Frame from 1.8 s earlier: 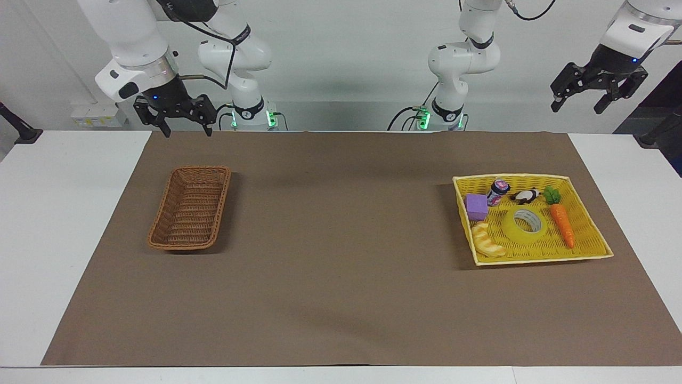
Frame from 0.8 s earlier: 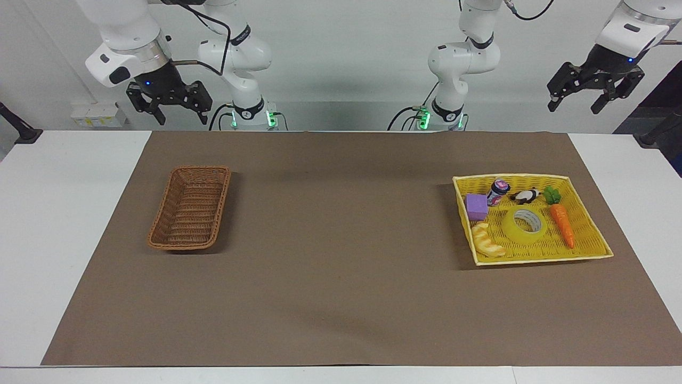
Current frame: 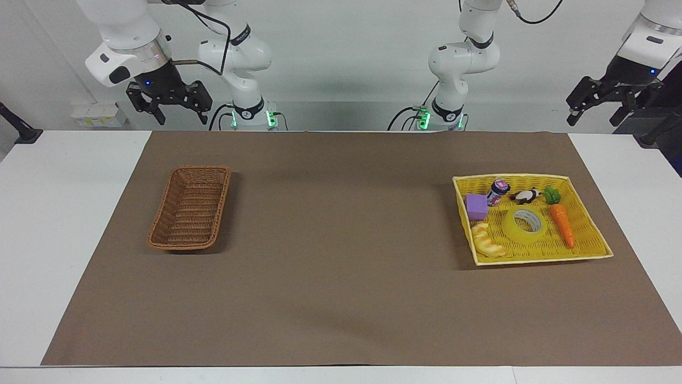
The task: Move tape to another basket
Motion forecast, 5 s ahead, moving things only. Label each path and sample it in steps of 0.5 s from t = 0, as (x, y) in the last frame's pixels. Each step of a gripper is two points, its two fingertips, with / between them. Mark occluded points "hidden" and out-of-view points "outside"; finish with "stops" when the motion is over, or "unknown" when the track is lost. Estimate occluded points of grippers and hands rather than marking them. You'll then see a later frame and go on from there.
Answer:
yellow tape roll: (524, 224) (524, 224) (524, 224) (524, 224) (524, 224) (524, 224) (525, 224) (531, 227) (514, 221) (473, 216) (426, 211)
robot's left gripper: (573, 123)/(612, 123) (564, 160)/(602, 161) (549, 198)/(582, 199) (534, 219)/(564, 220) (530, 222)/(558, 222) (528, 227)/(549, 227) (535, 230)/(541, 230) (548, 233)/(555, 234) (530, 229)/(537, 230) (474, 226)/(481, 228) (418, 216)/(424, 218)
robot's right gripper: (164, 121)/(203, 121) (164, 121)/(203, 121) (164, 121)/(203, 121) (164, 121)/(203, 121) (164, 121)/(203, 121) (165, 122)/(204, 122) (171, 129)/(209, 128) (189, 135)/(227, 130) (215, 134)/(250, 126) (253, 141)/(283, 127) (290, 159)/(314, 144)

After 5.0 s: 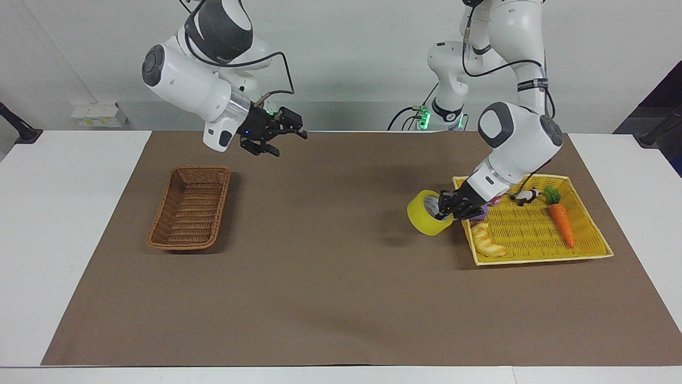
yellow tape roll: (430, 212) (373, 197) (353, 186) (340, 177) (339, 176) (337, 176) (322, 188) (324, 188) (316, 186) (287, 188) (240, 188)
robot's left gripper: (422, 217)/(427, 219) (374, 204)/(379, 206) (351, 189)/(357, 191) (345, 185)/(351, 187) (345, 184)/(351, 186) (345, 183)/(350, 185) (342, 181)/(361, 187) (342, 180)/(366, 188) (342, 179)/(365, 188) (353, 185)/(377, 194) (426, 197)/(456, 202)
robot's right gripper: (288, 158)/(312, 143) (305, 168)/(327, 156) (317, 180)/(338, 170) (326, 182)/(345, 172) (332, 181)/(343, 176) (333, 181)/(343, 176) (333, 181)/(341, 177) (335, 180)/(340, 178) (330, 180)/(335, 177) (307, 178)/(313, 175) (255, 179)/(261, 177)

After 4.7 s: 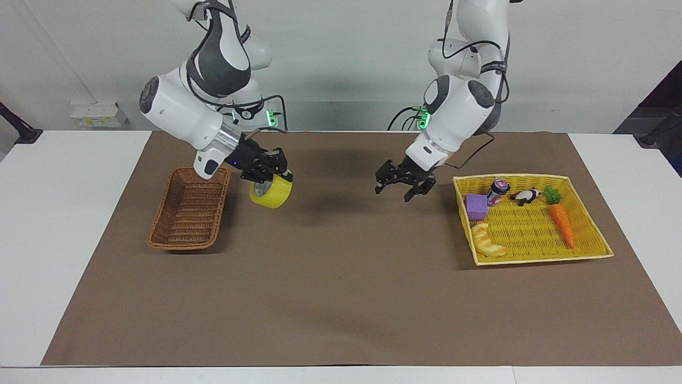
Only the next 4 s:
yellow tape roll: (271, 190) (214, 186) (186, 185) (185, 194) (192, 202) stops
robot's left gripper: (376, 193)/(403, 200) (465, 199)/(499, 202) (536, 170)/(577, 172) (551, 147)/(593, 149) (545, 138)/(586, 141) (544, 137)/(584, 140) (543, 135)/(582, 138) (543, 135)/(583, 137) (544, 123)/(583, 125)
robot's right gripper: (285, 182)/(292, 179) (228, 179)/(234, 176) (196, 179)/(204, 177) (199, 190)/(206, 189) (202, 203)/(214, 202) (171, 192)/(202, 187) (175, 174)/(209, 175) (162, 150)/(199, 151) (155, 134)/(194, 136)

